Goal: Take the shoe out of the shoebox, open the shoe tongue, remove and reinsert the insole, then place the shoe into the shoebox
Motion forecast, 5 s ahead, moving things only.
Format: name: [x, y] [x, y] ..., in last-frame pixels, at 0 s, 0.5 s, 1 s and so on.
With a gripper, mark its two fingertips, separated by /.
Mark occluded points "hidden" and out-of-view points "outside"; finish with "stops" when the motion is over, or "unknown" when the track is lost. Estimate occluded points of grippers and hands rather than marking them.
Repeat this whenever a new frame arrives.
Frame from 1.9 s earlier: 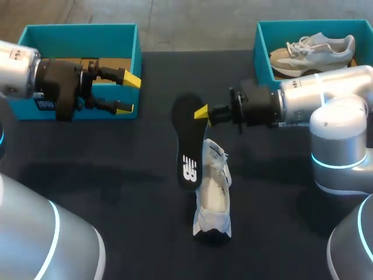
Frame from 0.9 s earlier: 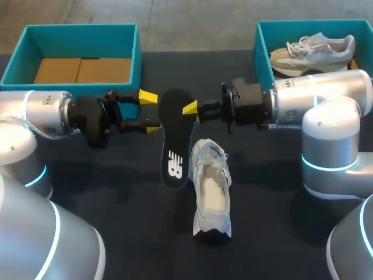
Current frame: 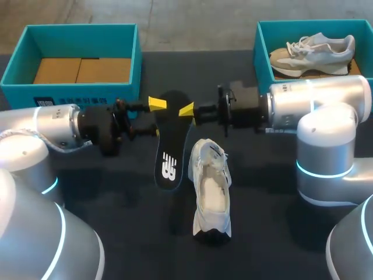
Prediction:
black insole with white logo: [173, 138] [172, 138] [173, 138] [174, 140] [172, 142] [170, 144] [168, 157] [170, 174] [172, 190] [174, 202] [176, 210]
robot's left gripper: [166, 105]/[170, 124] [169, 110]/[171, 119] [169, 112]/[170, 118] [172, 114]/[172, 118] [172, 116]/[172, 118] [169, 119]/[170, 120] [168, 130]/[168, 132] [172, 148]/[172, 150] [179, 170]/[178, 172] [177, 173]/[177, 175] [179, 176]/[179, 178]
robot's right gripper: [179, 114]/[180, 116] [177, 115]/[178, 116] [180, 114]/[181, 115] [181, 115]/[181, 116] [180, 115]/[180, 118] [182, 106]/[190, 130] [200, 113]/[212, 141] [214, 129]/[229, 157] [229, 143]/[245, 171] [232, 144]/[248, 171] [231, 145]/[247, 173]

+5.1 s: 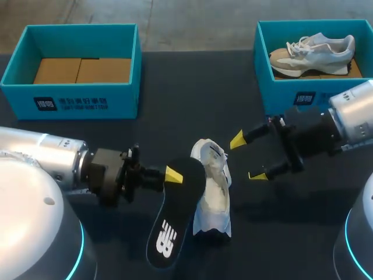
black insole with white logo: [177, 211] [184, 225] [186, 229] [188, 231] [191, 233] [192, 229] [193, 225] [195, 218] [197, 215] stops
robot's left gripper: [182, 181]/[181, 182] [189, 197]/[189, 199] [190, 202]/[189, 204] [191, 202]/[190, 205] [197, 210]/[196, 213] [199, 209]/[199, 212] [202, 205]/[202, 207] [203, 200]/[203, 202] [206, 199]/[206, 201] stops
robot's right gripper: [231, 149]/[248, 175] [244, 166]/[262, 191] [250, 176]/[269, 200] [247, 187]/[265, 211] [244, 197]/[262, 221] [243, 199]/[261, 223] [235, 198]/[252, 221] [230, 193]/[246, 216] stops

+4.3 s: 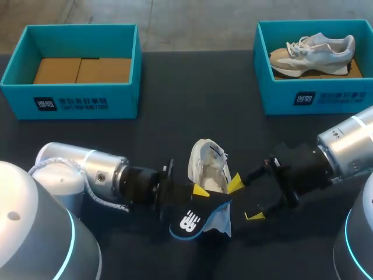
black insole with white logo: [199, 213] [196, 214] [194, 215] [193, 215] [197, 215] [201, 214] [204, 214] [202, 214] [203, 215] [206, 213] [208, 212]
robot's left gripper: [208, 197]/[208, 199] [209, 197]/[208, 199] [206, 198]/[206, 200] [201, 200]/[200, 202] [203, 199]/[203, 201] [209, 199]/[208, 201] stops

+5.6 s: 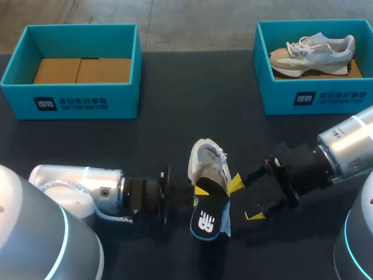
black insole with white logo: [210, 209] [211, 209] [212, 210] [212, 217] [213, 216] [215, 213] [214, 208] [211, 201] [212, 197] stops
robot's left gripper: [208, 195]/[208, 197] [208, 193]/[208, 195] [209, 192]/[209, 197] [211, 190]/[210, 201] [213, 194]/[212, 205] [216, 198]/[215, 204] [216, 198]/[215, 200] [211, 197]/[211, 199] [210, 193]/[210, 195] [213, 191]/[213, 195] [216, 190]/[215, 199]

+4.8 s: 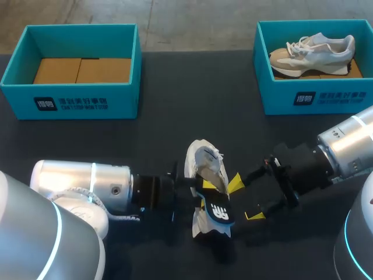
black insole with white logo: [214, 200] [213, 198] [211, 196] [210, 194] [210, 192] [212, 192] [213, 193] [213, 193] [212, 191] [212, 189] [214, 187]
robot's left gripper: [215, 189]/[214, 198] [217, 191]/[217, 200] [219, 197]/[219, 199] [213, 197]/[213, 199] [214, 192]/[213, 194] [215, 191]/[215, 193] [218, 188]/[217, 199] [216, 197]/[215, 200] [213, 198]/[212, 200] [212, 193]/[212, 195] [216, 190]/[214, 199]

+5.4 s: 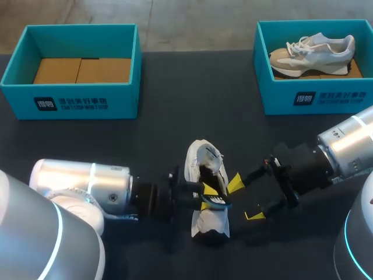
robot's left gripper: [217, 194]/[215, 201] [213, 200]/[213, 201] [211, 196]/[210, 198] [215, 191]/[213, 198] [215, 194]/[214, 202] [211, 200]/[211, 202] [208, 197]/[207, 199] [214, 191]/[212, 197] [213, 195]/[211, 202] [210, 200]/[210, 201] [209, 197]/[209, 198]

